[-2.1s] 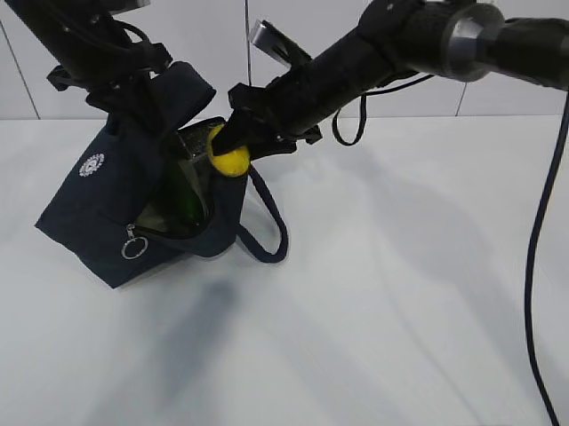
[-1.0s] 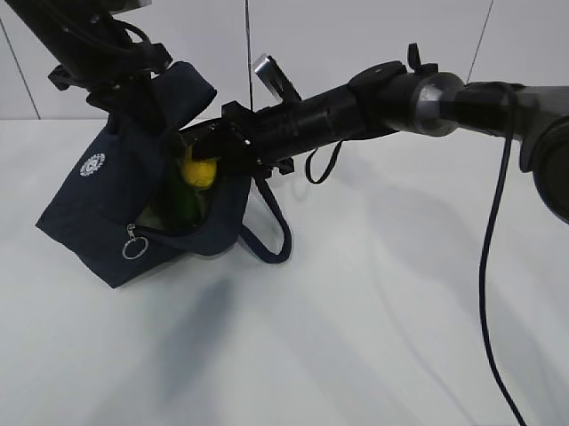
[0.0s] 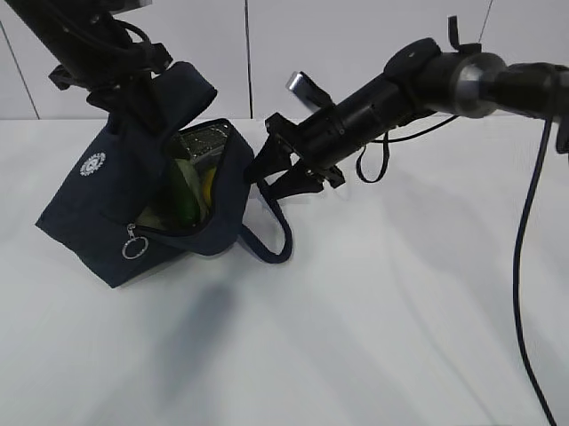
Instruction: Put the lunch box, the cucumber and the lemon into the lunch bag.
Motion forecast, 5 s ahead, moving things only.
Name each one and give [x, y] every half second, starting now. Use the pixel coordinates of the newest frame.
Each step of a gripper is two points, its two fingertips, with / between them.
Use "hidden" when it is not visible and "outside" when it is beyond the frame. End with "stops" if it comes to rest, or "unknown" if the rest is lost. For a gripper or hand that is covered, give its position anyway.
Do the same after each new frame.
navy lunch bag: [148, 185] [152, 182] [156, 179] [232, 173] [309, 166] [322, 173] [320, 179] stops
yellow lemon: [212, 186] [208, 176] [205, 165] [267, 142] [329, 118] [339, 121] hidden hidden hidden hidden hidden
green cucumber: [181, 197] [174, 198] [167, 199] hidden hidden hidden hidden hidden hidden hidden hidden
robot's left gripper: [159, 132]/[160, 132] [159, 132]/[160, 132] [162, 131]/[163, 131] [223, 116]/[224, 116] [296, 130]/[296, 130] [307, 143]/[308, 143] [292, 159]/[318, 151] [255, 93]/[282, 87] outside outside outside
robot's right gripper: [246, 177]/[267, 191] [220, 189]/[237, 200] [229, 169]/[229, 169] [286, 118]/[286, 118] [352, 107]/[352, 107] [358, 110]/[359, 110] [340, 106]/[361, 113] [346, 17]/[369, 27] outside outside outside

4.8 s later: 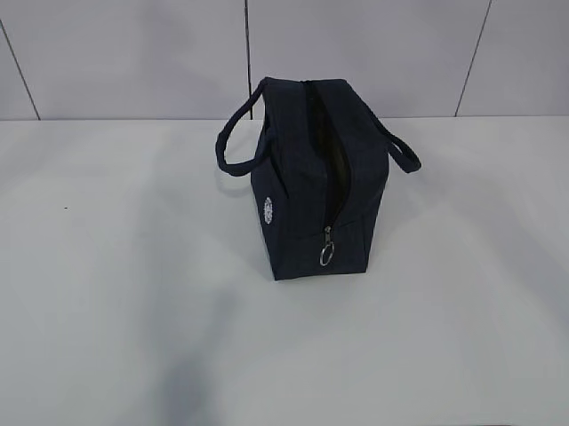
robot's left gripper: outside outside [98, 56]/[129, 65] [84, 82]/[114, 97] [83, 83]/[113, 98] [81, 71]/[110, 87] outside/[14, 33] outside stops
robot's right gripper: outside outside [452, 195]/[470, 184] [351, 218]/[366, 221] [350, 222]/[368, 231] [318, 238]/[340, 239] [327, 225]/[352, 227] [320, 228]/[343, 230] [290, 250]/[327, 255] [305, 251]/[344, 257] [304, 249]/[342, 255]

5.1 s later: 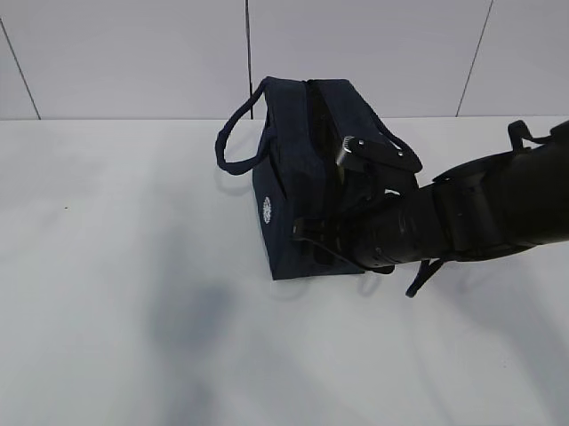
robot's left gripper: outside outside outside outside outside outside outside outside/[1, 37] outside/[0, 48] outside outside
robot's right gripper: [304, 249]/[339, 255] [317, 250]/[333, 252] [325, 250]/[327, 250] [327, 240]/[327, 240] [320, 206]/[320, 206] [306, 211]/[306, 211] [331, 253]/[352, 241] [328, 262]/[344, 246] [349, 234]/[358, 231] [355, 269]/[357, 250] [337, 255]/[340, 231]

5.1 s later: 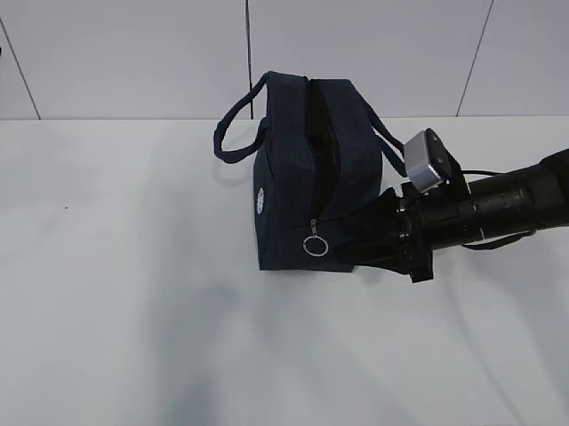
navy lunch bag: [315, 170] [315, 170] [315, 170] [315, 170] [315, 170] [315, 171] [311, 173] [302, 185] [301, 197] [304, 203] [306, 203]
robot's left gripper: outside outside outside outside outside outside outside outside outside/[5, 65] [130, 144]/[156, 153] [243, 209]/[279, 227]
robot's right gripper: [337, 252]/[341, 228] [334, 267]/[338, 245] [313, 269]/[319, 246] [304, 268]/[313, 247] [302, 253]/[308, 241] [310, 250]/[310, 250] [308, 256]/[308, 256] [309, 234]/[309, 234] [313, 177]/[313, 177] [316, 151]/[316, 151] [317, 151]/[317, 151]

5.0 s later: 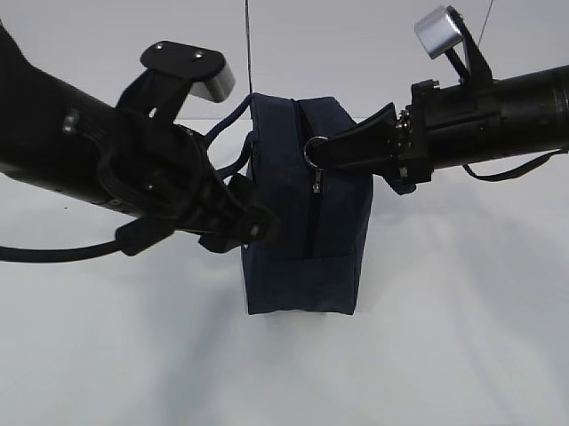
navy lunch bag: [306, 203] [306, 203] [305, 204] [303, 204] [301, 205] [301, 207] [301, 209] [302, 215] stops
robot's left gripper: [243, 209]/[279, 227] [245, 219]/[281, 236] [261, 221]/[281, 231] [272, 233]/[273, 233] [271, 239]/[272, 239] [271, 245]/[272, 245] [270, 254]/[271, 254] [267, 270]/[268, 271] [265, 274]/[265, 275] [255, 275]/[271, 286] [260, 221]/[285, 235]
robot's right gripper: [317, 151]/[317, 151] [317, 151]/[317, 151] [317, 151]/[317, 150] [319, 148]/[319, 148] [327, 116]/[327, 116] [331, 95]/[331, 95] [321, 79]/[321, 79] [327, 76]/[327, 76] [323, 81]/[323, 81] [321, 78]/[321, 78] [320, 77]/[320, 77]

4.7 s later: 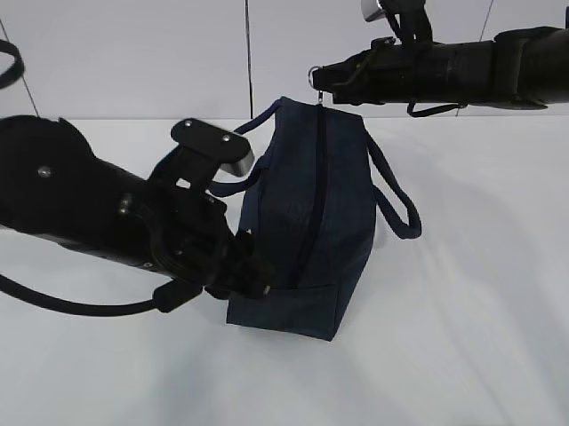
navy lunch bag: [303, 218] [303, 218] [303, 218] [301, 220] [297, 221] [277, 215] [230, 184] [250, 181] [234, 172] [226, 166] [231, 181]
robot's left gripper: [253, 260]/[275, 274] [268, 171]/[294, 181] [205, 127]/[237, 131] [244, 122]/[277, 123] [264, 151]/[290, 151] [264, 153]/[264, 153] [243, 122]/[243, 122] [241, 98]/[241, 98] [233, 72]/[233, 72] [232, 72]/[232, 72] [236, 85]/[236, 85]
robot's right gripper: [321, 78]/[321, 78] [320, 77]/[320, 77] [319, 78]/[319, 78] [319, 79]/[319, 79] [319, 79]/[319, 79] [318, 79]/[318, 79] [314, 78]/[314, 78] [330, 78]/[330, 78] [324, 101]/[324, 101] [320, 85]/[321, 85] [328, 24]/[344, 25]

